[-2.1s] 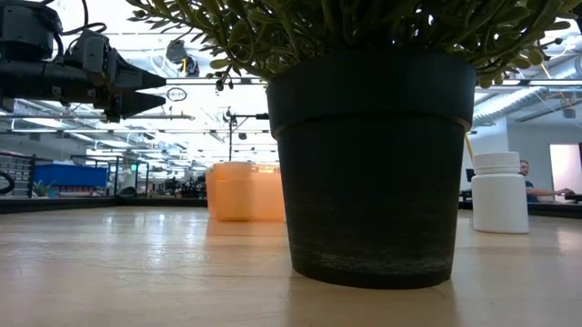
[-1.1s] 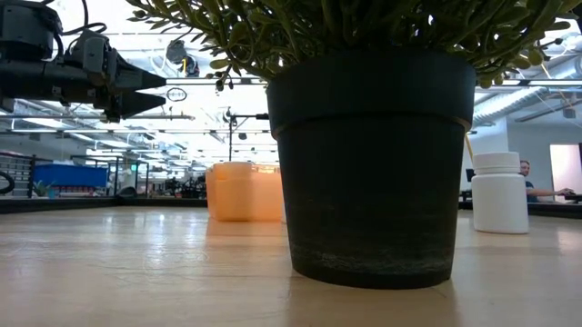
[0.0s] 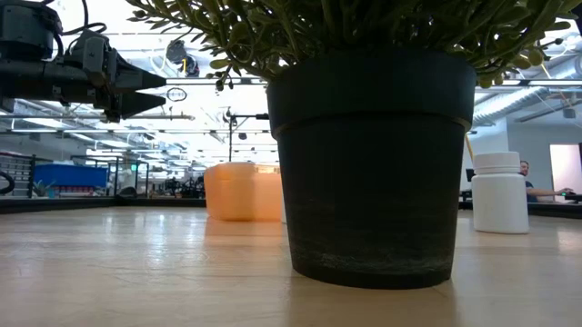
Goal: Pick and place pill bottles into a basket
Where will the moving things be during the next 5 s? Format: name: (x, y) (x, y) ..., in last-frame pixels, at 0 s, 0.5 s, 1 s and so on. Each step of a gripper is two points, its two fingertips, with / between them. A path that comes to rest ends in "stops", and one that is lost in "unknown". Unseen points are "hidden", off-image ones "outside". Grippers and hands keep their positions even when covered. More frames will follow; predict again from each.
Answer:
white pill bottle: (303, 193) (296, 183) (273, 136) (269, 110) (289, 128) (297, 152) hidden hidden hidden hidden hidden
robot's right gripper: (294, 177)/(306, 190) (286, 170)/(292, 179) (269, 140)/(273, 153) (267, 81)/(270, 94) (281, 109)/(284, 118) (289, 147)/(293, 153) (301, 163)/(305, 167) (305, 168)/(309, 172) (299, 182)/(303, 186) (287, 171)/(299, 181) (291, 102)/(300, 123)

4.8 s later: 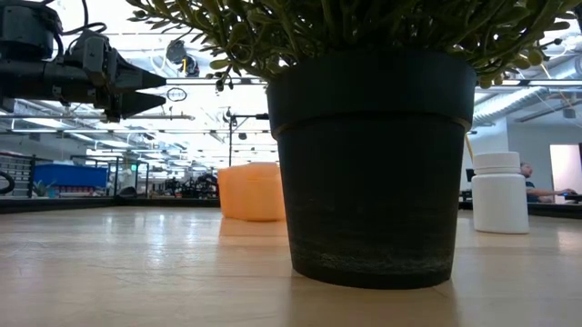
white pill bottle: (499, 193) (499, 193) (499, 193) (505, 193) (511, 193) (515, 193) (515, 193) (515, 193) (510, 191) (474, 182) hidden
robot's right gripper: (279, 139)/(290, 153) (363, 87)/(369, 105) (463, 140)/(462, 145) (475, 163)/(472, 175) (473, 146)/(468, 170) (491, 133)/(484, 165) (502, 156)/(494, 182) (499, 165)/(492, 192) (502, 174)/(497, 190) (478, 170)/(473, 180) (402, 134)/(399, 144)

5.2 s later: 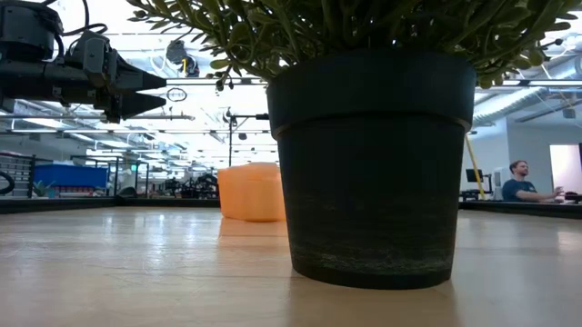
robot's right gripper: (382, 112)/(381, 122) (316, 86)/(318, 95) (286, 130)/(288, 135) (303, 154)/(306, 160) (315, 164)/(317, 170) (314, 178)/(315, 184) (300, 166)/(305, 181) (294, 98)/(299, 118) (369, 33)/(368, 59) (434, 38)/(423, 64) (447, 43)/(435, 67)

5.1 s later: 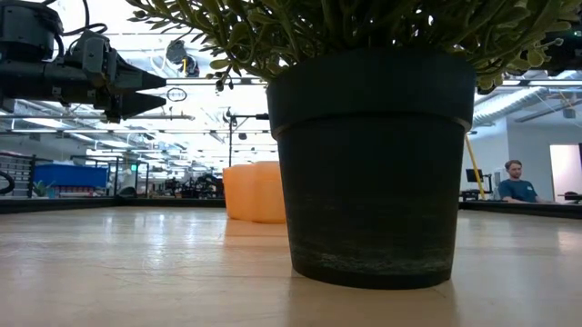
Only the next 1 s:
robot's right gripper: (448, 45)/(436, 68) (450, 54)/(438, 77) (456, 56)/(441, 80)

